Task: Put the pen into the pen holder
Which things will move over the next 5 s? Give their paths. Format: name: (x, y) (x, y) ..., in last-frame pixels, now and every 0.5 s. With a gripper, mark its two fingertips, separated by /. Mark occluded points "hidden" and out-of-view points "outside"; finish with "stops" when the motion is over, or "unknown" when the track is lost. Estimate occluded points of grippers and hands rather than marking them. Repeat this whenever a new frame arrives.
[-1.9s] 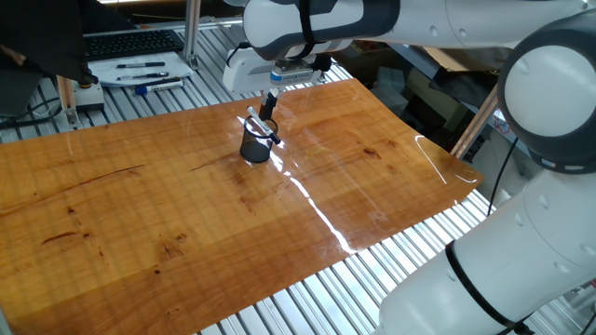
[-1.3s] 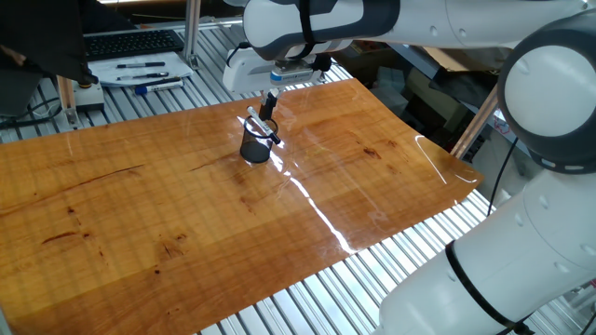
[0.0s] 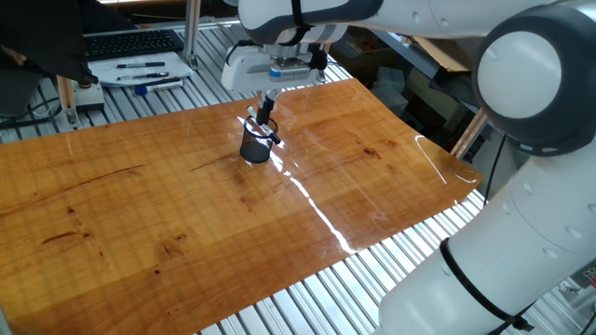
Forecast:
gripper: (262, 123)/(262, 123) (259, 126)/(259, 126) (257, 129)/(257, 129) (257, 133)/(257, 133) (258, 135)/(258, 135) stops

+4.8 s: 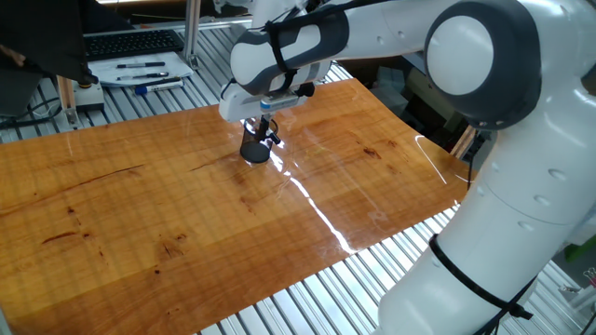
gripper: (259, 140)/(259, 140) (266, 131)/(266, 131) (277, 124)/(277, 124) (278, 126)/(278, 126) (279, 133)/(279, 133) (279, 131)/(279, 131) (277, 132)/(277, 132) (277, 132)/(277, 132) (277, 132)/(277, 132) (289, 128)/(262, 136) (288, 136)/(261, 145)

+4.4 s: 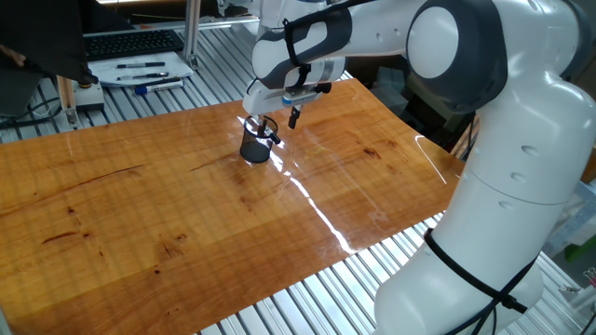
gripper: (277, 132)/(277, 132) (288, 133)/(261, 142) (287, 136)/(260, 145) (285, 138)/(258, 147) (284, 139)/(258, 148) (284, 139)/(257, 148) (284, 139)/(258, 149) (284, 139)/(258, 149) (284, 139)/(258, 149) (284, 139)/(258, 149) (274, 142)/(271, 144)

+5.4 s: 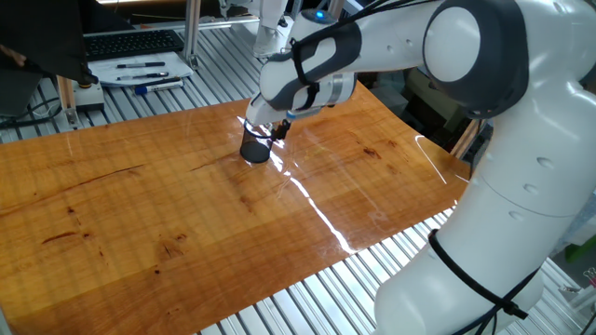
gripper: (278, 138)/(274, 140) (282, 131)/(279, 132) (283, 118)/(279, 119) (284, 117)/(280, 118) (284, 119)/(280, 120) (284, 123)/(280, 123) (283, 127)/(279, 128) (281, 131)/(277, 132) stops

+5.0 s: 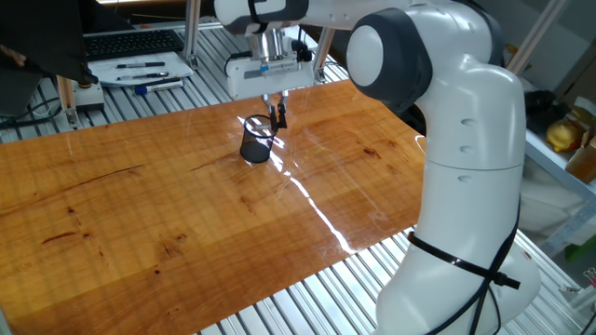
gripper: (281, 130)/(277, 131) (283, 124)/(280, 125) (283, 124)/(279, 125) (283, 124)/(279, 125) (283, 124)/(279, 125) (283, 124)/(279, 125) (295, 120)/(264, 128) (286, 117)/(255, 125) stops

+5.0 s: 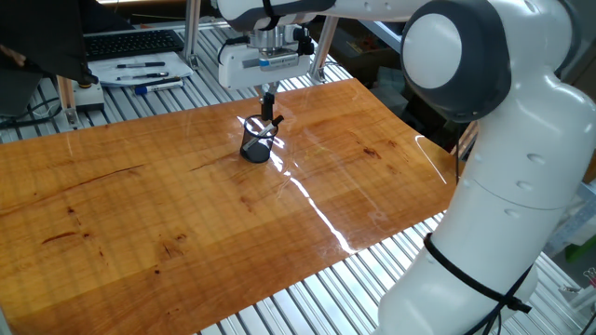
gripper: (286, 117)/(255, 125) (267, 119)/(267, 119) (266, 107)/(266, 107) (265, 103)/(265, 103) (268, 103)/(268, 103) (270, 104)/(270, 104) (270, 107)/(270, 107) (272, 109)/(272, 109) (274, 109)/(274, 109) stops

